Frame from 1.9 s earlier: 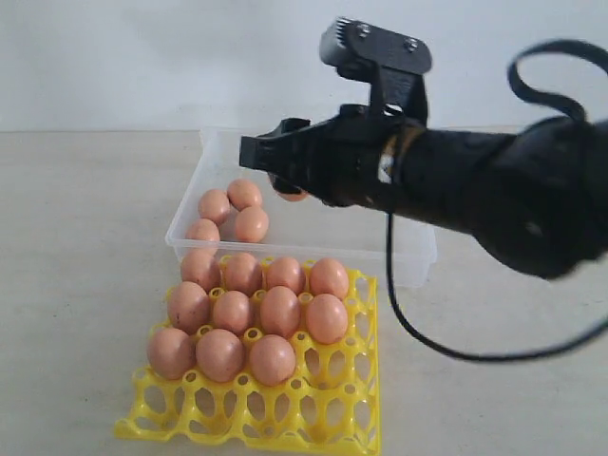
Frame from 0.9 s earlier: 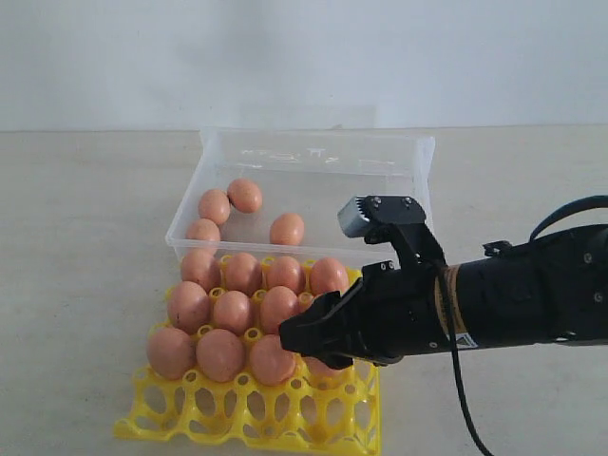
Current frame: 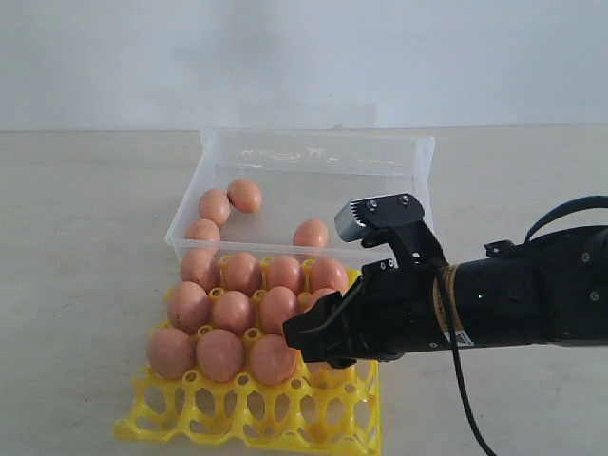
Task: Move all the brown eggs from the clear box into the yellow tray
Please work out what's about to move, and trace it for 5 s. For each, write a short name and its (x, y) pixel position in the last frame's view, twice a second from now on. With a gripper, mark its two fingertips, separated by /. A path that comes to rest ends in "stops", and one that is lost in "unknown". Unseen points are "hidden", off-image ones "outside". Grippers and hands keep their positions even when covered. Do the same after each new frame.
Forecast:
brown egg: (325, 350) (326, 359) stops
brown egg: (311, 237) (338, 247) (355, 253) (354, 255) (354, 255) (354, 255) (354, 255) (364, 252) (381, 240) (370, 215) (358, 189)
robot's right gripper: (286, 332)/(322, 317) (280, 331)/(320, 313) (263, 315)/(303, 301) outside (319, 116)/(320, 116) (334, 188)/(340, 182) (346, 224)/(359, 197) (340, 251)/(353, 226) (355, 249)/(375, 226) (355, 246)/(379, 226) (333, 194)/(366, 183)

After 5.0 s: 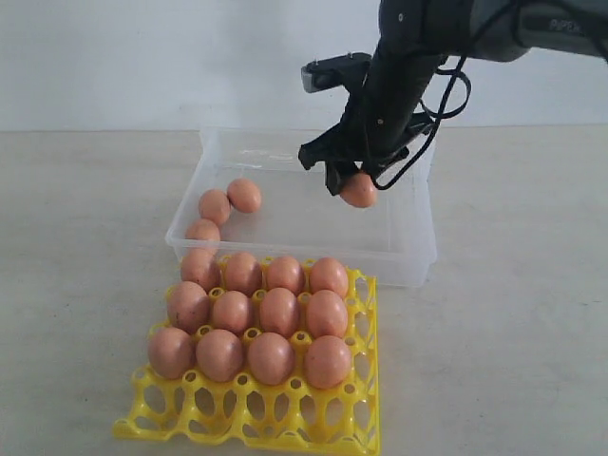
brown egg: (358, 189) hidden hidden (108, 341) (147, 356) hidden hidden hidden (156, 401) stops
robot's right gripper: (333, 194)/(366, 183) (203, 107)/(260, 99) (29, 226)/(91, 219) (78, 323)/(131, 308) (102, 357)/(151, 335) (106, 383)/(152, 354) (106, 390)/(155, 355) (102, 391)/(153, 354) (18, 159)/(19, 159) (207, 173)/(207, 173) (218, 195)/(241, 189)

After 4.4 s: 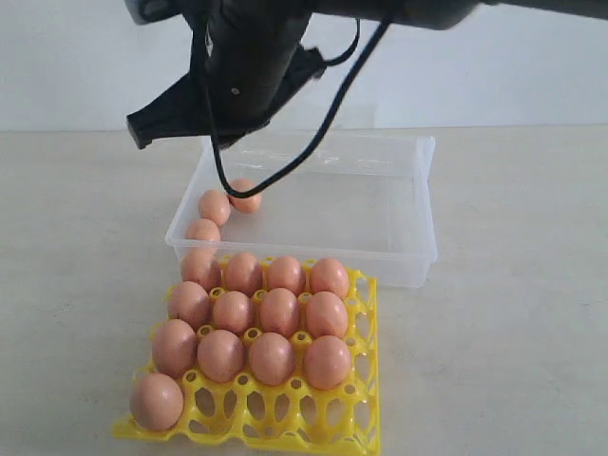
brown egg: (244, 195) (247, 195) (250, 195) (254, 196) (262, 198) hidden hidden (114, 236) hidden (203, 380) (203, 380)
robot's right gripper: (224, 139)/(225, 139) (217, 182)/(224, 181) (217, 171)/(257, 159) (238, 203)/(275, 190) (245, 205)/(277, 196) (201, 148)/(239, 137) (115, 161)/(167, 147) outside/(35, 283) (149, 338)/(199, 313) (171, 405)/(216, 374) (173, 406)/(219, 375)

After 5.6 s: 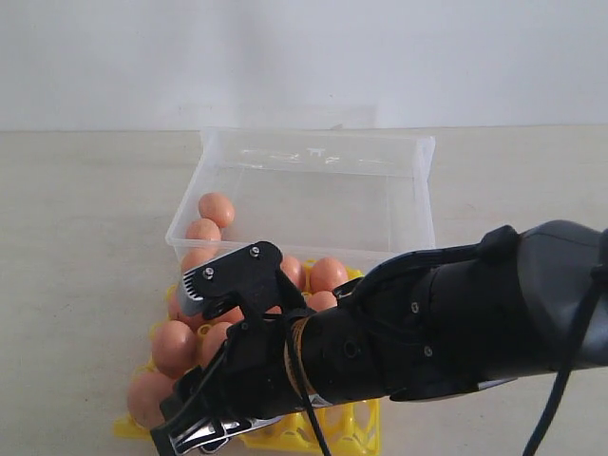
robot's right gripper: (164, 413)/(221, 373) (185, 344)/(187, 343) (227, 376)/(227, 376) (224, 427)/(224, 427) (217, 443)/(217, 442) (136, 276)/(136, 275) (201, 177)/(201, 177) (223, 193)/(223, 193) (186, 158)/(222, 149) (198, 192)/(235, 179) (209, 212)/(243, 197)

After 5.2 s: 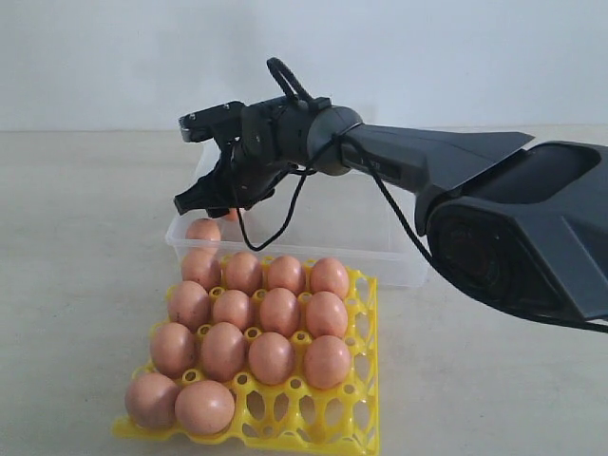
brown egg: (224, 205) (220, 173) (218, 154) hidden (252, 384) (257, 393) (262, 403) (265, 408) stops
robot's right gripper: (211, 210)/(242, 198) (203, 174)/(238, 165) (126, 142)/(177, 130) (151, 360)/(202, 336) (212, 408)/(255, 380) (201, 395)/(243, 366) (204, 396)/(249, 364) (194, 344)/(243, 311) (234, 133)/(234, 132) (186, 180)/(231, 188) (196, 218)/(241, 226)

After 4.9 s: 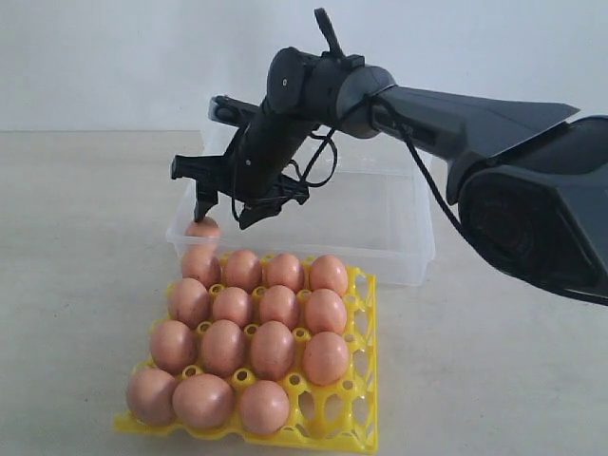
brown egg: (326, 358) (326, 358) (326, 358) (326, 358) (326, 358) (326, 358) hidden (326, 358) (328, 355) (332, 349) (334, 346)
brown egg: (152, 396) (152, 396) (152, 396) (152, 396) (152, 396) (152, 396) (152, 396) (152, 396) (155, 397) (161, 400) (165, 401)
brown egg: (202, 401) (202, 401) (202, 401) (202, 401) (202, 401) (202, 401) (202, 401) (202, 401) (207, 402) (214, 403) (219, 404)
brown egg: (263, 408) (263, 408) (263, 408) (263, 408) (263, 408) (263, 408) (263, 408) (263, 408) (267, 406) (274, 404) (277, 404)
brown egg: (202, 235) (216, 235) (196, 193) (176, 152) (156, 110) (214, 217) (288, 369) (301, 393) (308, 393) (311, 377) hidden
robot's right gripper: (197, 213)/(241, 221) (192, 224)/(233, 231) (198, 225)/(233, 228) (166, 147)/(206, 135) (121, 93)/(166, 80) (207, 172)/(257, 167) (248, 346)/(286, 320) (278, 406)/(312, 375) (274, 391)/(307, 357) (284, 381)/(317, 349) (282, 382)/(318, 347)

